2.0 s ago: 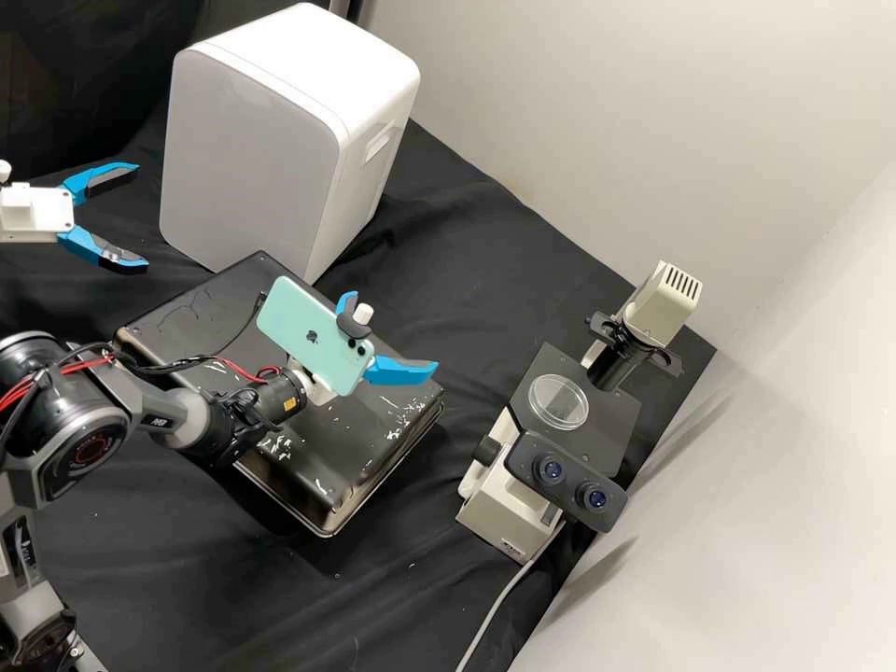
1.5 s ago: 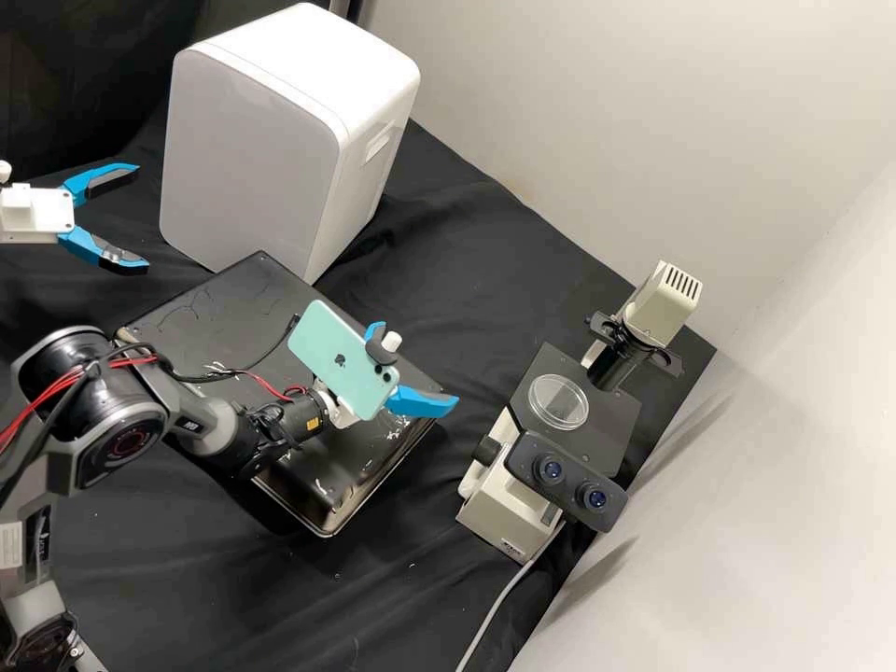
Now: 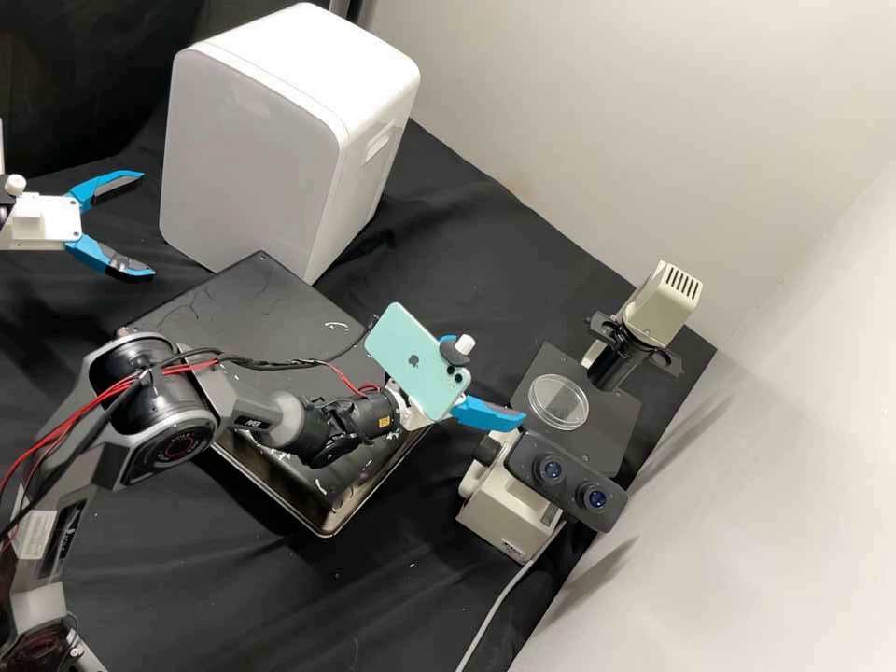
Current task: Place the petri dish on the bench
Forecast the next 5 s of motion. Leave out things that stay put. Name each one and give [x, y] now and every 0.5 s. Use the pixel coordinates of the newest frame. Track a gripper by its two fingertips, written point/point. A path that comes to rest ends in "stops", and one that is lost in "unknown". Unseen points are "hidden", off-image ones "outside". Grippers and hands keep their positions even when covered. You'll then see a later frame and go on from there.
clear petri dish: [557, 402] [557, 402] [557, 402] [557, 402] [557, 402] [557, 402] [557, 402] [557, 402] [556, 398] [551, 387] [549, 384]
right gripper: [525, 416]/[461, 337] [537, 435]/[480, 351] [562, 426]/[500, 343] [583, 428]/[520, 348] [591, 443]/[536, 362] [600, 443]/[545, 363] [603, 439]/[546, 364] [599, 431]/[546, 367] [592, 419]/[542, 368] [584, 407]/[537, 361] [581, 404]/[535, 359]

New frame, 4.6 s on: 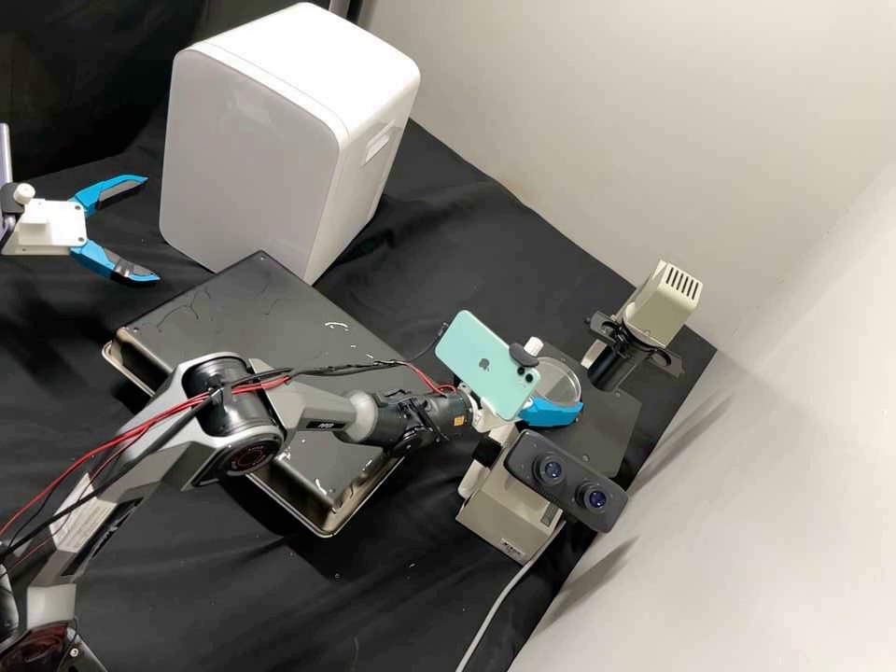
clear petri dish: [550, 385] [549, 384] [547, 384] [532, 387] [517, 374] [478, 344] [423, 309] [394, 326] [381, 344] [375, 350] [369, 355]
right gripper: [582, 405]/[536, 360] [581, 403]/[535, 358] [578, 405]/[532, 358] [562, 410]/[519, 361] [546, 400]/[502, 346] [509, 367]/[460, 315] [457, 326]/[404, 283] [427, 341]/[375, 301] [414, 359]/[362, 318] [407, 366]/[355, 325] [401, 372]/[349, 330]

